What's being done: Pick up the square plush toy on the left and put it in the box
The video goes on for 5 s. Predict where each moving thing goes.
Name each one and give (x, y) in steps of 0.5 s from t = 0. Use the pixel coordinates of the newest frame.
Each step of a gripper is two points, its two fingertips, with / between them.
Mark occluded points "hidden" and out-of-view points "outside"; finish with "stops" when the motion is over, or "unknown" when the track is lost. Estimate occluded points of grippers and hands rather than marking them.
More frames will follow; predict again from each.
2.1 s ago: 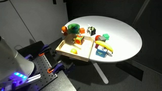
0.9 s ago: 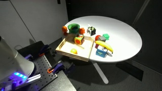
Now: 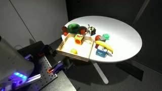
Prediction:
gripper: (78, 4)/(70, 2) (85, 5)/(77, 3) (90, 10)/(83, 8) (92, 12)/(85, 10) (92, 12)/(85, 10) (92, 17)/(85, 15) (93, 21)/(87, 19) (94, 24)/(88, 22) (94, 26)/(88, 24) (94, 27)/(89, 25) (94, 28)/(89, 26)

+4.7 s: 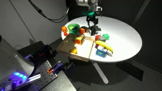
black and white patterned plush cube: (91, 31) (91, 31) (92, 32) (92, 32) (93, 32) (94, 30) (94, 27) (94, 26) (93, 28) (93, 31) (90, 35)
gripper: (94, 28)/(89, 25) (94, 29)/(89, 27) (95, 30)/(90, 28) (95, 31)/(90, 29) (95, 31)/(92, 30) (95, 28)/(94, 28) (95, 25)/(94, 24) (95, 23)/(94, 23) (95, 25)/(94, 25) (94, 29)/(93, 29) (91, 33)/(90, 33)

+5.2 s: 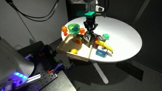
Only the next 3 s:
black and white patterned plush cube: (89, 37) (87, 40) (85, 44) stops
gripper: (90, 34)/(89, 34) (92, 34)/(86, 32) (91, 30)/(83, 28) (88, 23)/(81, 21) (86, 19)/(79, 16) (83, 15)/(78, 13) (80, 13)/(74, 11)

